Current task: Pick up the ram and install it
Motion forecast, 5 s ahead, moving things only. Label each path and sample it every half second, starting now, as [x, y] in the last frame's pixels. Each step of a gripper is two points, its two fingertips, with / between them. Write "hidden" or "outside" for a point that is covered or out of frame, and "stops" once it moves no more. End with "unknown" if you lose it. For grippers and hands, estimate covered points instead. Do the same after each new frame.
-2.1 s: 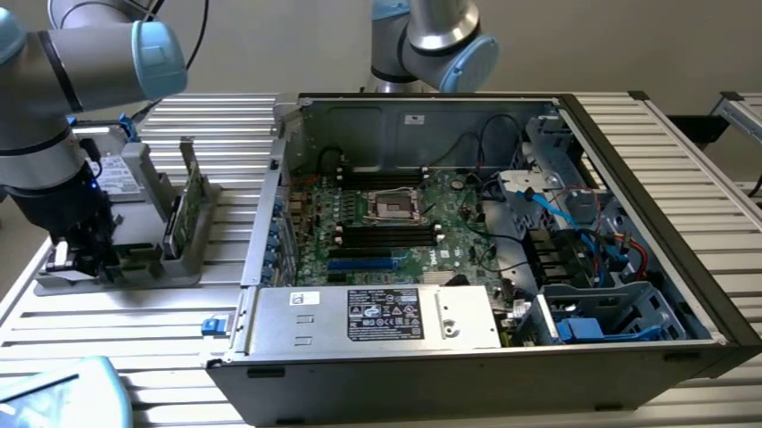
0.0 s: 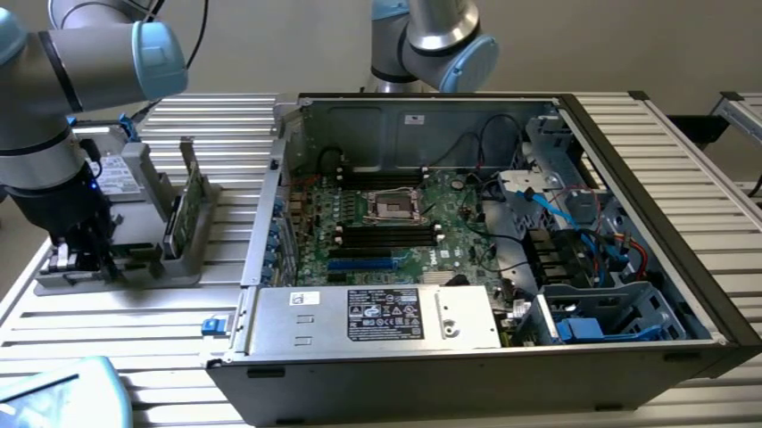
green RAM stick: [95, 275] [95, 273] [94, 272] [93, 271] [93, 269] [92, 267] [91, 264] [90, 261] [88, 258] [85, 254] [81, 250]
gripper: [105, 272]/[105, 275] [105, 273]/[105, 275] [105, 272]/[104, 274] [104, 270]/[103, 273] [102, 268]/[101, 271] [101, 266]/[100, 268] [99, 264]/[98, 266] [98, 261]/[97, 263] [96, 258]/[95, 260] [94, 254]/[93, 256] [92, 250]/[91, 252]

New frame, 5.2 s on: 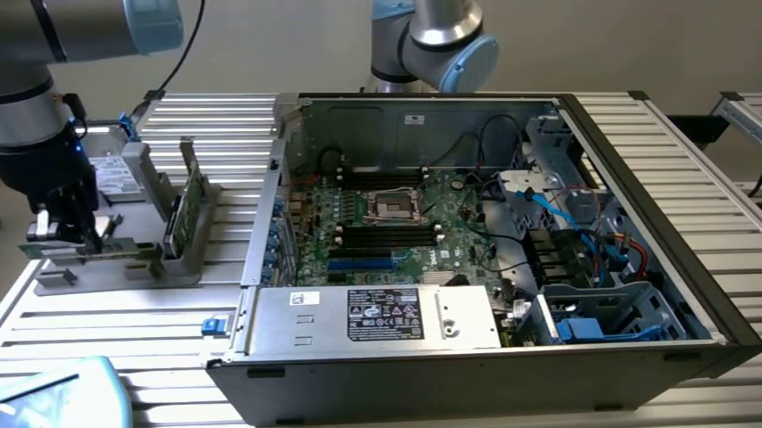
green RAM stick: [80, 248] [75, 240] [72, 231] [70, 222] [78, 217] [85, 212] [92, 207] [100, 202] [111, 195] [124, 189] [138, 184]
gripper: [91, 248]/[90, 250] [87, 240]/[86, 243] [84, 231]/[83, 233] [85, 223]/[84, 225] [91, 217]/[90, 220] [99, 213]/[98, 215] [107, 208]/[106, 210] [116, 202]/[115, 204] [127, 196]/[126, 198] [139, 190]/[138, 193] [154, 185]/[153, 188]

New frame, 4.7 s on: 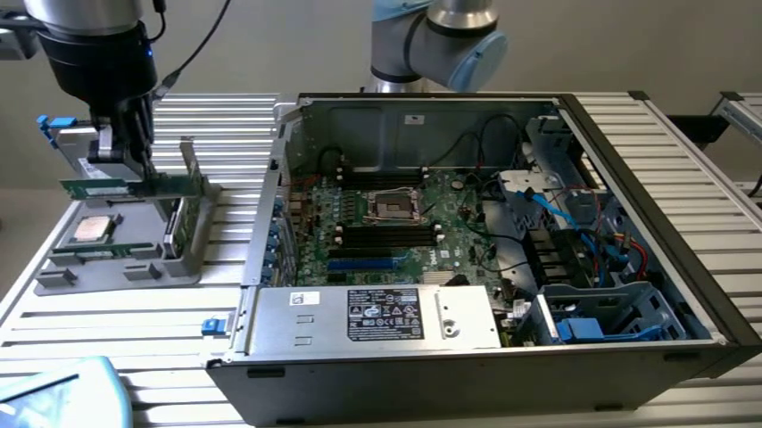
green RAM stick: [129, 187] [145, 182] [162, 177] [180, 171] [198, 167] [216, 162] [233, 158] [255, 157] [276, 156] [297, 155] [319, 154]
gripper: [145, 188]/[144, 191] [161, 183]/[160, 186] [179, 178]/[179, 180] [196, 172]/[196, 175] [213, 167]/[213, 170] [231, 163]/[231, 165] [250, 160]/[250, 162] [269, 157]/[269, 159] [290, 156]/[291, 158] [312, 155]/[312, 157] [333, 155]/[334, 157]

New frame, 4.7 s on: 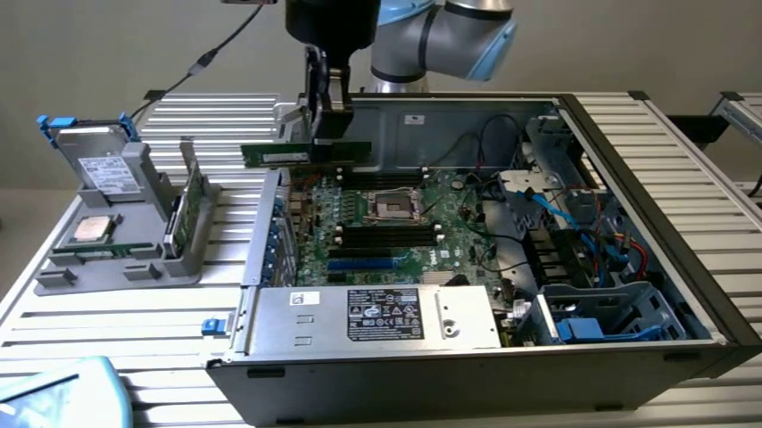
green RAM stick: [306, 155] [328, 153] [347, 152] [354, 153] [360, 154] [367, 154] [374, 155] [377, 154] [381, 153] [385, 153] [388, 156]
gripper: [321, 155]/[321, 157] [342, 154]/[342, 156] [360, 153]/[361, 156] [370, 153]/[371, 155] [375, 153]/[376, 156] [380, 154]/[381, 157] [385, 154]/[385, 157] [388, 153]/[389, 155] [392, 153]/[393, 155] [396, 154]/[397, 155] [398, 156]/[399, 158]

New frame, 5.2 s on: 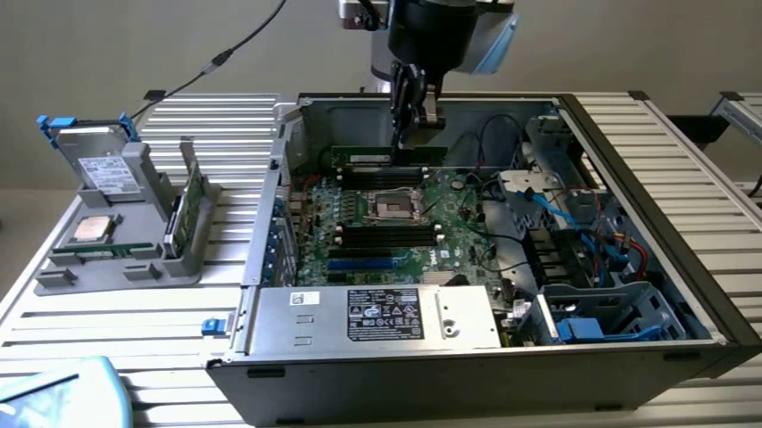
green RAM stick: [389, 157] [390, 159] [392, 163] [394, 165] [396, 165] [396, 164] [397, 166] [398, 168] [399, 172] stops
gripper: [399, 157]/[400, 159] [400, 160]/[401, 162] [402, 164]/[402, 166] [404, 166]/[404, 168] [405, 167]/[406, 169] [405, 164]/[405, 166] [407, 165]/[408, 167] [408, 169]/[409, 171] [408, 173]/[409, 174] stops

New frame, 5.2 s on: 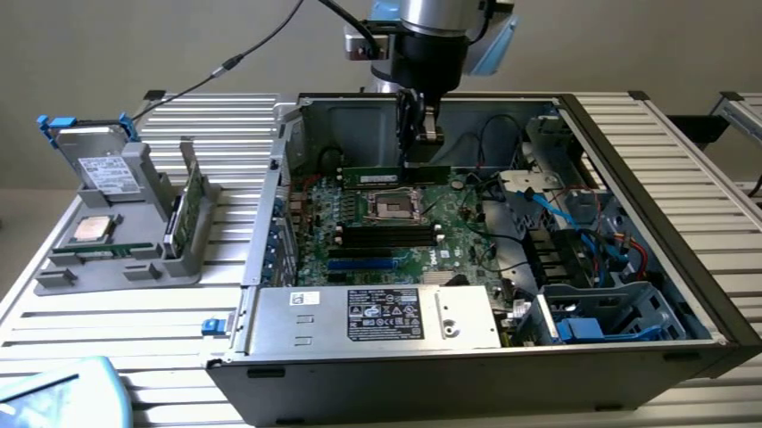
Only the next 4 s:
green RAM stick: [395, 177] [395, 177] [395, 178] [395, 181] [395, 185] [394, 190] [393, 195] [392, 199] [391, 203]
gripper: [405, 177]/[406, 178] [405, 177]/[406, 178] [405, 177]/[406, 178] [405, 180]/[405, 182] [404, 186]/[404, 187] [403, 190]/[404, 192] [402, 195]/[403, 197] [401, 200]/[402, 201] [400, 204]/[400, 206]

